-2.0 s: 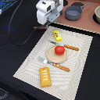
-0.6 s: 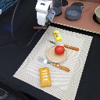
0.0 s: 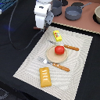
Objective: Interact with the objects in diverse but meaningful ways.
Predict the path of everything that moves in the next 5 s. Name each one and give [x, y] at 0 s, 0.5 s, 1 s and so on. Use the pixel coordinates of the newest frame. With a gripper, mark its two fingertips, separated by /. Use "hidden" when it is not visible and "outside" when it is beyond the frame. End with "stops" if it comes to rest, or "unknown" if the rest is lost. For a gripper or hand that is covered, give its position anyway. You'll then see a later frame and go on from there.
brown toy sausage: [41, 28] [41, 28] [41, 28] [41, 28] [40, 29] [40, 30] [40, 31] [39, 29] [38, 29] [40, 37] hidden
gripper: [42, 27]/[46, 20] [41, 26]/[43, 19] [41, 25]/[39, 17] [41, 28]/[40, 20] [41, 32]/[40, 23] [41, 31]/[40, 26] [42, 30]/[41, 28] [40, 26]/[40, 24] [40, 28]/[40, 26] [42, 36]/[42, 34] [40, 42]/[40, 40]

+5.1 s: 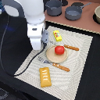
gripper: [40, 43]/[40, 41] [39, 48]/[39, 44] [40, 48]/[41, 39] [44, 41]/[45, 32] [49, 45]/[50, 35] [52, 49]/[55, 39] [54, 52]/[58, 42] [54, 55]/[60, 45] [56, 55]/[61, 49] [57, 54]/[61, 48] [58, 43]/[62, 37]

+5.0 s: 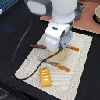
red toy tomato: hidden hidden [51, 21] [48, 22] [47, 27] hidden hidden [42, 33] [42, 32] stops
gripper: [58, 43]/[62, 37] [54, 30]/[58, 25] [49, 22]/[52, 17] [47, 23]/[50, 18] [45, 28]/[48, 23] [42, 29]/[45, 24] [40, 32]/[43, 27] [40, 34]/[43, 29] [41, 31]/[46, 23] [45, 24]/[49, 17] [48, 25]/[55, 17]

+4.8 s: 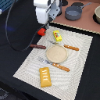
small yellow box: [58, 36] [58, 36] [58, 36] [58, 36] [58, 36] [58, 36] [58, 36] [59, 36] [62, 34] [69, 29] [73, 32]
gripper: [47, 24]/[53, 16] [49, 26]/[58, 18] [52, 28]/[62, 21] [53, 31]/[63, 24] [52, 32]/[61, 26] [52, 34]/[61, 28] [53, 36]/[62, 29] [55, 36]/[61, 31] [59, 34]/[63, 31] [67, 27]/[71, 24] [70, 31]/[75, 28]

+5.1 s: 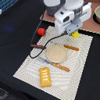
small yellow box: [74, 33] [73, 37] [73, 39] [72, 40] stops
gripper: [71, 32]/[75, 29] [70, 37]/[75, 34] [67, 40]/[74, 36] [65, 41]/[76, 35] [65, 38]/[78, 33] [64, 35]/[78, 30] [57, 43]/[72, 39] [45, 55]/[61, 51] [37, 66]/[54, 62] [38, 72]/[55, 68] [39, 76]/[55, 72]

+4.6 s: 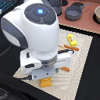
golden pastry with white icing: [45, 77] [46, 77] [47, 77] [49, 77] [56, 71] [66, 62] [69, 52] [67, 46] [64, 46] [62, 49] [60, 51]
gripper: [39, 73]/[55, 69] [40, 76]/[55, 73] [40, 78]/[55, 74] [42, 78]/[51, 76] [49, 73]/[59, 71] [62, 62]/[72, 58] [67, 53]/[76, 50] [63, 47]/[71, 43] [61, 47]/[68, 42] [58, 50]/[65, 46] [57, 51]/[63, 47]

